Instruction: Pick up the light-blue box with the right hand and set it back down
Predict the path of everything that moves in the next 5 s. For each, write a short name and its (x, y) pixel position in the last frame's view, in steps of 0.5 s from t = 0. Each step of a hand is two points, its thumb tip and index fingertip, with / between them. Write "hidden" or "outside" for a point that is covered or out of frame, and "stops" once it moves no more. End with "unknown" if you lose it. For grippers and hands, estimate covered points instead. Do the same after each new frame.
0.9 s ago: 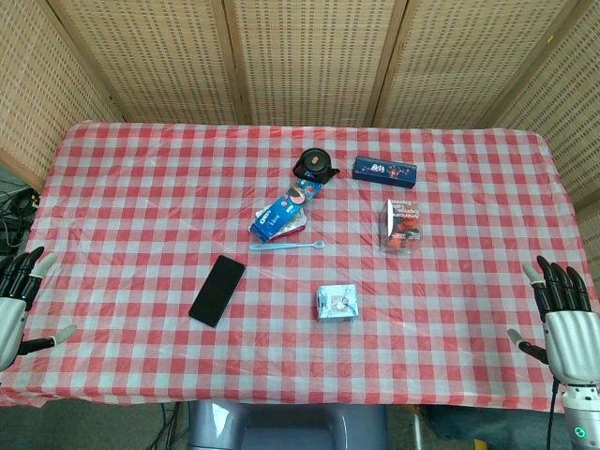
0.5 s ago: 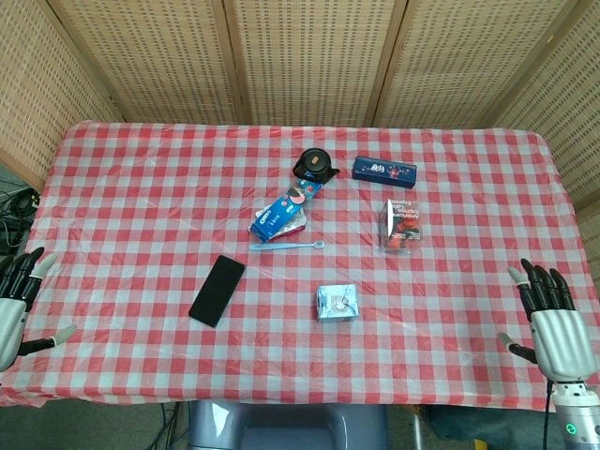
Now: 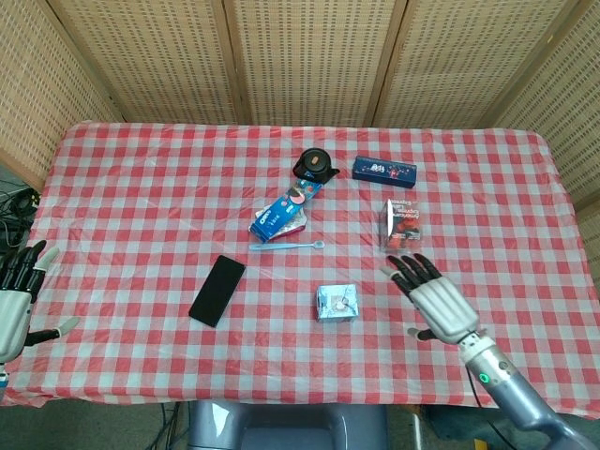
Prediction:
light-blue box: (337, 303) (337, 303) (337, 303) (332, 301) (330, 286) (330, 284) (343, 275) (362, 266) (367, 264) stops
right robot hand: (409, 331)/(382, 268) (345, 336)/(307, 279) (322, 323)/(299, 287) (323, 324)/(298, 289) (333, 310)/(312, 271) (335, 307)/(319, 267) (351, 305)/(335, 264) (375, 298)/(353, 248) (377, 289)/(337, 258) (369, 286)/(344, 270) (366, 288)/(346, 277)

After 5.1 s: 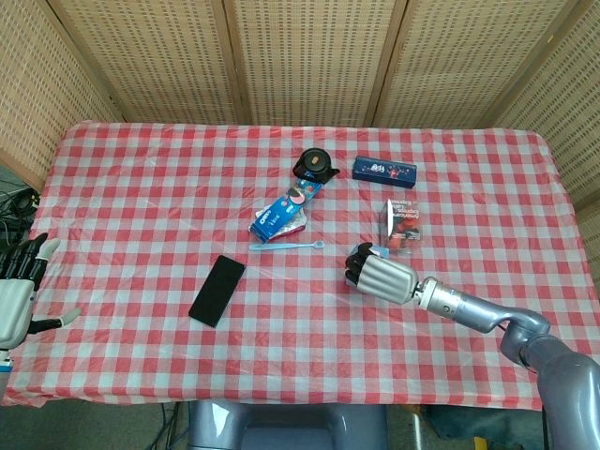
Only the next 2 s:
light-blue box: (367, 263) (340, 284) (348, 287) (359, 292) (361, 292)
right robot hand: (366, 289)/(347, 278) (366, 299)/(336, 263) (370, 305)/(352, 262) (383, 308)/(363, 244) (434, 303)/(421, 238)

